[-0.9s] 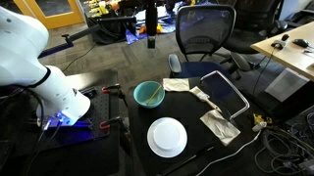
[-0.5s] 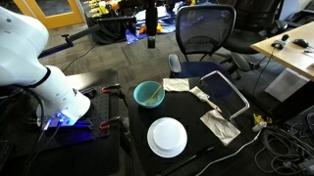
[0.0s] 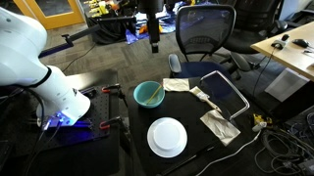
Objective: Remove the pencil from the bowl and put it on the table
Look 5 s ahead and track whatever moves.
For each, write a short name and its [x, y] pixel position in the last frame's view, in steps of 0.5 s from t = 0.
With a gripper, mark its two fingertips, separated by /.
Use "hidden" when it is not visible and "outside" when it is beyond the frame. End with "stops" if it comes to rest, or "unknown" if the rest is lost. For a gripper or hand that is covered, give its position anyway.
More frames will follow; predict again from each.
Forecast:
yellow pencil: [155, 94] [155, 94] [155, 94] [155, 94] [155, 94] [155, 94] [156, 95] [157, 95] [157, 92] [159, 84] [170, 74]
black robot gripper: [155, 52]/[155, 43] [156, 72]/[155, 61] [157, 85]/[155, 73] [158, 88]/[155, 77] [159, 90]/[156, 80] [160, 91]/[156, 83] [160, 92]/[158, 86] [161, 92]/[160, 89] [161, 89]/[160, 88] [164, 82]/[163, 80] [172, 74]/[172, 72]

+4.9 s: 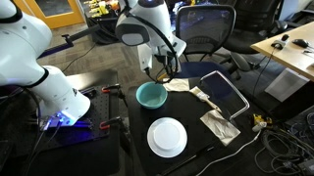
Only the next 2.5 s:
yellow pencil: [169, 73] [176, 79] [184, 84] [190, 89] [193, 97] [196, 102]
black robot gripper: [171, 73]/[171, 71] [177, 79]/[178, 77] [183, 84]/[184, 83] [189, 90]/[190, 88] [191, 96]/[193, 94] [192, 102]/[195, 99]

